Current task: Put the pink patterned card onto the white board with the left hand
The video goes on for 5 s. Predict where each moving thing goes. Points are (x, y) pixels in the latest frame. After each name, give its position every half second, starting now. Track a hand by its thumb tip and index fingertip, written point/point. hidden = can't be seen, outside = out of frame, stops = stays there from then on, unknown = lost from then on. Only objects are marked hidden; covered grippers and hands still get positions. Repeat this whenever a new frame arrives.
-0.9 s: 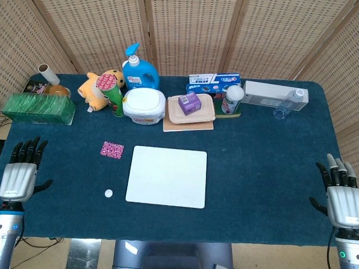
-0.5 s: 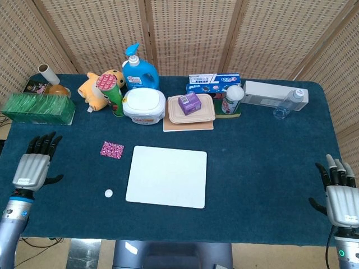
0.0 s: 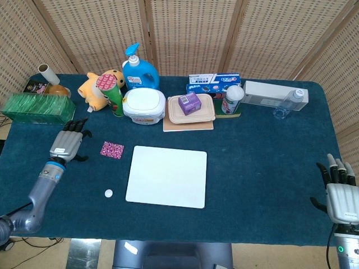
pink patterned card: (112, 150) (112, 150) (112, 150) (112, 150) (112, 150) (112, 151) (112, 151) (116, 151) (141, 155) (158, 164) (169, 168)
left robot hand: (87, 157)/(91, 136) (99, 157)/(105, 136) (104, 159)/(111, 138) (107, 159)/(113, 139) (108, 160)/(114, 140) (108, 160)/(113, 142) (107, 160)/(112, 142) (111, 160)/(116, 142) (134, 163)/(142, 146) (150, 174)/(162, 153) (159, 180)/(179, 150)

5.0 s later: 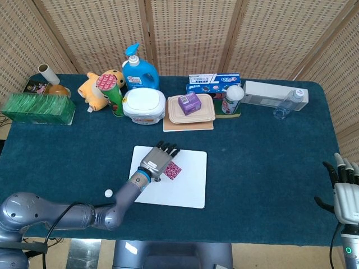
small white round magnet: (109, 193) (109, 193) (109, 193) (109, 193) (109, 193) (109, 193) (108, 193) (126, 179) (162, 167) (165, 167) (166, 168)
left robot hand: (159, 180)/(179, 150) (144, 182)/(165, 154) (109, 200)/(125, 178) (104, 202)/(118, 181) (104, 201)/(115, 184) (106, 199)/(113, 187) (105, 199)/(112, 187) (122, 186)/(131, 173) (159, 173)/(167, 162) (162, 173)/(170, 162) (165, 175)/(181, 151)

